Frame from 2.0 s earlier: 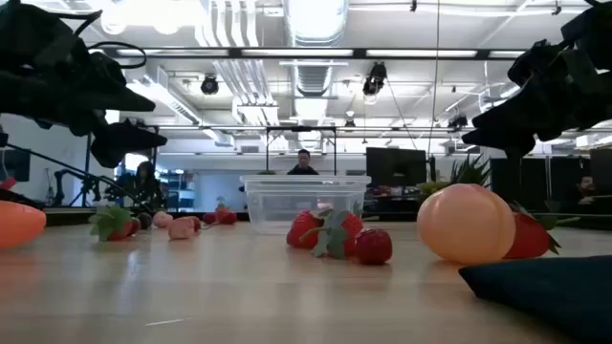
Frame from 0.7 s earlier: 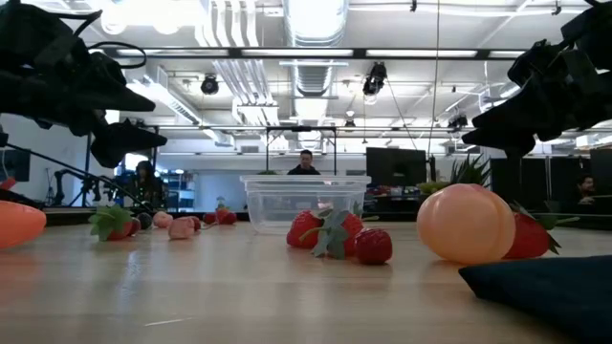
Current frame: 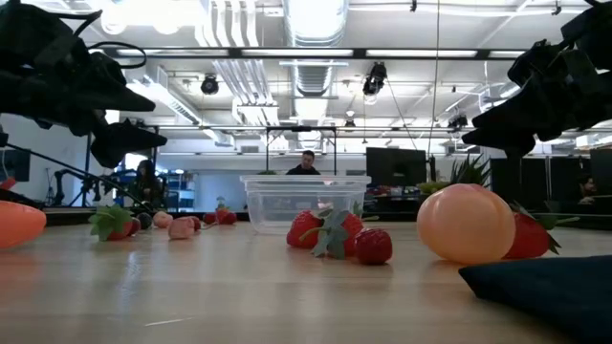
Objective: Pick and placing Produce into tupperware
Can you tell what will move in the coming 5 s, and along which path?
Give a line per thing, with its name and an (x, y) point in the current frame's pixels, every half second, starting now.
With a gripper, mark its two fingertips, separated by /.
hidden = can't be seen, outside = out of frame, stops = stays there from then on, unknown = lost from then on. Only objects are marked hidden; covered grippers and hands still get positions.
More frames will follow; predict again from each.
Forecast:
robot's right gripper: (471, 126)/(462, 140) (471, 125)/(462, 141) (455, 50)/(451, 83) outside outside outside outside (539, 49)/(515, 72) outside/(542, 128) (566, 200)/(507, 191) (542, 249)/(498, 228)

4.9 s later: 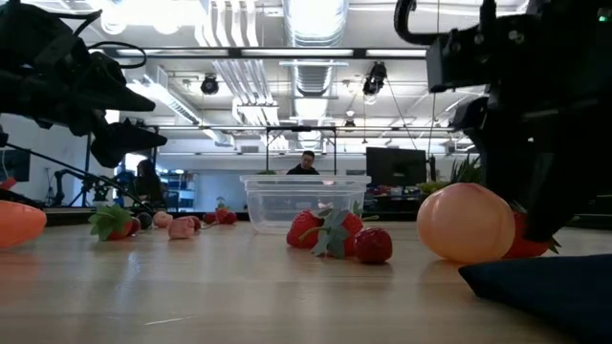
red strawberry: (529, 234) (526, 234) (520, 233) (423, 191) (325, 148) (278, 214) (276, 215) stops
robot's right gripper: (532, 238)/(491, 218) (543, 255)/(505, 237) (524, 252)/(502, 241) (389, 150)/(396, 155) (314, 147)/(327, 154) (337, 137)/(347, 142) (465, 129)/(456, 139) (511, 126)/(471, 146) (542, 143)/(472, 159) (501, 176)/(440, 190) (487, 231)/(438, 226)

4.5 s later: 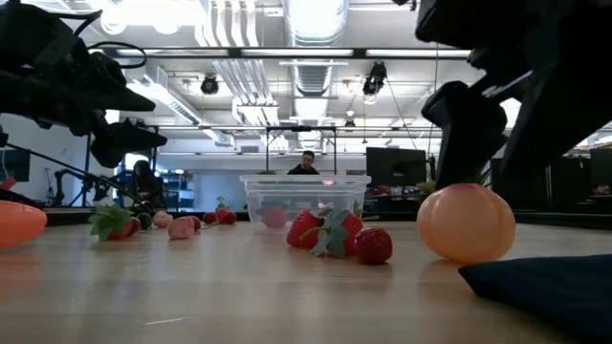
peach: (466, 224) (463, 223) (460, 222) (456, 222) (455, 220) (431, 181) (356, 162) (323, 190) (320, 209) stops
robot's right gripper: (501, 176)/(440, 190) (487, 231)/(438, 226) (468, 254)/(437, 235) (456, 259)/(437, 242) (445, 242)/(433, 231) (429, 211)/(421, 205) (326, 107)/(339, 112) (306, 127)/(321, 133) (353, 153)/(346, 151) (352, 190)/(348, 186) (348, 211)/(346, 204)

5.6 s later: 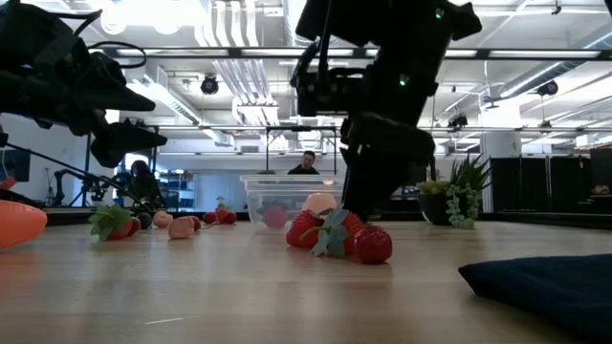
red strawberry: (348, 223) (348, 223) (351, 224) (356, 224) (314, 142) (323, 184) (336, 215) stops
red strawberry: (340, 234) (340, 234) (340, 234) (340, 234) (340, 234) (340, 234) (340, 234) (340, 234) (340, 234) (340, 234) (357, 233)
robot's right gripper: (345, 228)/(344, 217) (344, 226)/(341, 215) (347, 233)/(349, 224) (351, 236)/(352, 228) (316, 161)/(320, 161) (315, 160)/(324, 162) (304, 139)/(323, 150) (308, 195)/(327, 196) (297, 221)/(312, 215) (299, 225)/(312, 216) (313, 239)/(323, 229)

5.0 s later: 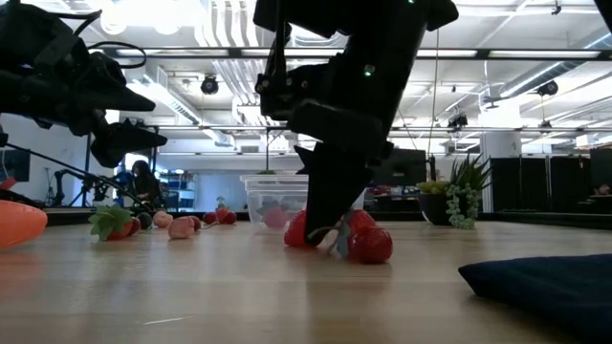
red strawberry: (305, 229) (303, 229) (296, 227) (297, 227) (298, 227) (291, 214) (270, 163) (297, 159) (307, 216) stops
robot's right gripper: (313, 239)/(323, 229) (310, 236)/(319, 228) (302, 229)/(310, 224) (296, 236)/(315, 226) (295, 237)/(309, 228) (294, 234)/(304, 228) (261, 144)/(275, 144) (294, 164)/(308, 165) (293, 152)/(316, 158) (380, 174)/(398, 179) (363, 191)/(411, 203)

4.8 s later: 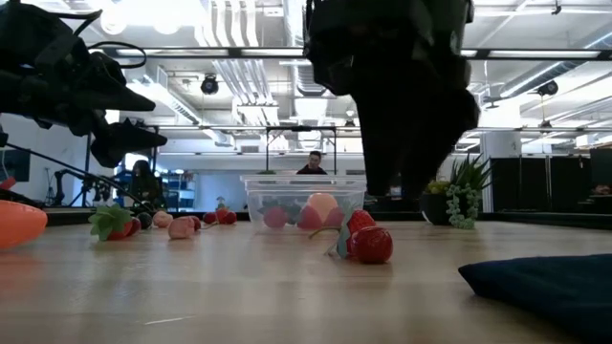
red strawberry: (357, 233) (357, 233) (357, 233) (357, 233) (364, 232) (356, 232) (354, 232) (352, 232) (325, 202) (277, 118) (294, 211)
robot's right gripper: (377, 192)/(406, 199) (331, 179)/(388, 196) (336, 199)/(377, 208) (330, 197)/(374, 208) (341, 235)/(382, 237) (342, 236)/(376, 238) (338, 236)/(367, 236) (334, 236)/(362, 237) (326, 223)/(348, 226) (269, 121)/(287, 127) (282, 144)/(307, 149)

